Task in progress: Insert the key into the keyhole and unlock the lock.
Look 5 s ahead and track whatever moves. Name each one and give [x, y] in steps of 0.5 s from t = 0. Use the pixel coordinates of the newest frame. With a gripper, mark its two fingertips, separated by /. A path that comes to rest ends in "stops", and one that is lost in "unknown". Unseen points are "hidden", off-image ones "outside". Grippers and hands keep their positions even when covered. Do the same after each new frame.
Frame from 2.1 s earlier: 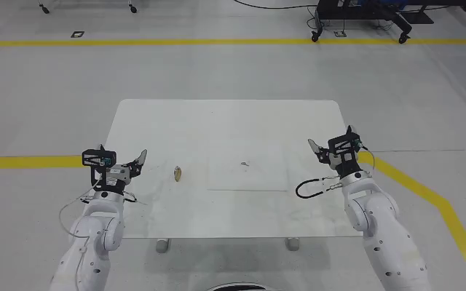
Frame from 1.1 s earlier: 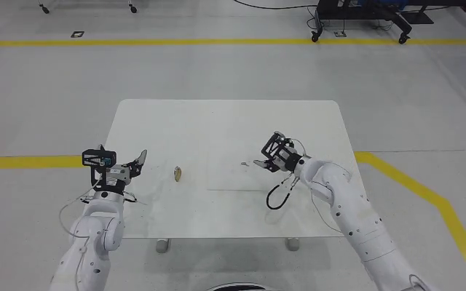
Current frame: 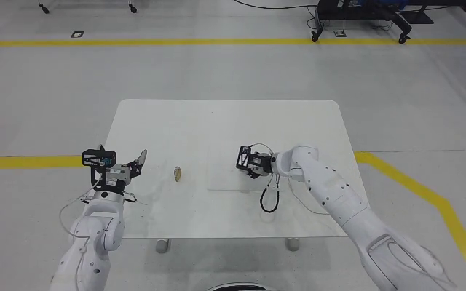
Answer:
small silver key: hidden hidden hidden [264, 140] [252, 136] [241, 133] [237, 131] [237, 133] [232, 137] stops
robot's left gripper: [102, 147]/[149, 152] [102, 147]/[149, 152] [102, 147]/[149, 152] [95, 148]/[144, 152] [150, 131]/[190, 142] [195, 133]/[222, 144] [210, 136]/[224, 139] [211, 138]/[217, 134] [225, 141]/[231, 138] [229, 138]/[230, 137] [228, 138]/[229, 138]
robot's right gripper: [239, 172]/[242, 160] [243, 159]/[244, 159] [255, 136]/[255, 136] [264, 135]/[264, 135] [248, 128]/[248, 128] [239, 125]/[239, 125] [240, 122]/[240, 121] [241, 124]/[241, 124] [233, 131]/[233, 131] stops

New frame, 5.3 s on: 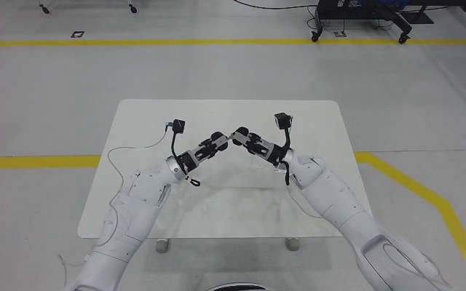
small silver key: [232, 136] [231, 140] [231, 144] [231, 147] [233, 145] stops
brass padlock: hidden hidden hidden hidden hidden [178, 174] [178, 174] [178, 172] [178, 168] [188, 159] [194, 153]
robot's left gripper: [226, 136]/[226, 136] [224, 135]/[224, 136] [226, 140]/[226, 140] [226, 140]/[227, 141] [195, 128]/[209, 138] [153, 160]/[188, 182] [167, 166]/[190, 178] [170, 168]/[185, 176] [178, 169]/[179, 169] [187, 155]/[187, 155] [189, 148]/[189, 148]
robot's right gripper: [233, 133]/[233, 133] [234, 140]/[234, 137] [232, 145]/[232, 142] [230, 149]/[230, 149] [236, 143]/[236, 143] stops

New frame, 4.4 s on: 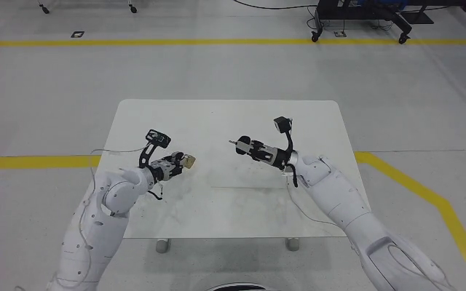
small silver key: [234, 143] [234, 143] [230, 137] [225, 136] [220, 134] [218, 132] [227, 128] [226, 131] [225, 134] [222, 136] [217, 137]
brass padlock: [187, 161] [192, 154] [199, 148] [203, 148] [208, 148] [210, 147] [199, 143] [202, 137] [206, 132] stops
robot's left gripper: [187, 159]/[187, 159] [189, 152]/[190, 152] [194, 145]/[194, 145] [202, 142]/[202, 142] [210, 142]/[210, 142] [211, 138]/[211, 138] [206, 132]/[206, 132] [208, 131]/[208, 131] [215, 122]/[214, 122] [210, 119]/[210, 119] [209, 119]/[209, 119]
robot's right gripper: [236, 143]/[236, 143] [236, 143]/[236, 143] [231, 138]/[231, 138] [232, 124]/[232, 124] [222, 126]/[222, 126] [219, 133]/[219, 133] [229, 129]/[229, 129] [226, 129]/[226, 129] [230, 135]/[231, 135] [224, 135]/[224, 135] [217, 137]/[218, 137]

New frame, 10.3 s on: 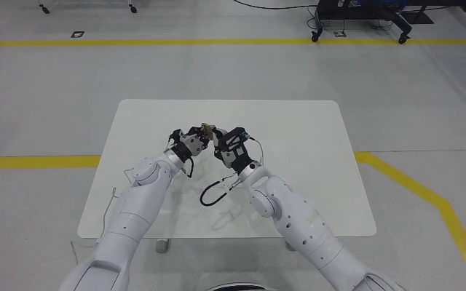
small silver key: [213, 131] [214, 131] [214, 131] [214, 131] [214, 131] [214, 131] [217, 134] [217, 137] stops
brass padlock: [207, 131] [208, 131] [208, 131] [208, 131] [208, 131] [208, 130] [212, 130] [211, 133] [215, 135] stops
robot's right gripper: [212, 132]/[213, 132] [213, 132]/[213, 132] [213, 132]/[214, 131] [212, 132]/[215, 130] [214, 132]/[215, 131] [213, 132]/[213, 131] [206, 138]/[226, 127] [230, 133]/[230, 133] [222, 147]/[222, 147] [220, 142]/[220, 142] [221, 139]/[221, 139]

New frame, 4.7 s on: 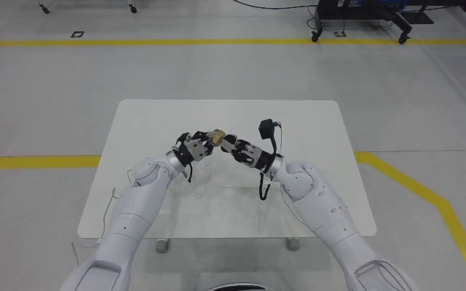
robot's left gripper: [220, 130]/[220, 130] [217, 127]/[217, 127] [213, 125]/[213, 125] [208, 129]/[208, 129] [211, 131]/[211, 131] [215, 134]/[215, 133] [216, 135]/[216, 135] [216, 134]/[216, 134] [215, 131]/[215, 131] [215, 130]/[215, 130] [206, 127]/[206, 127]
robot's right gripper: [221, 141]/[221, 141] [220, 147]/[223, 140] [218, 157]/[233, 133] [219, 166]/[243, 134] [221, 169]/[240, 134] [228, 152]/[231, 143] [223, 157]/[226, 143] [223, 149]/[223, 148] [224, 147]/[224, 147] [227, 145]/[228, 144] [221, 161]/[239, 131]

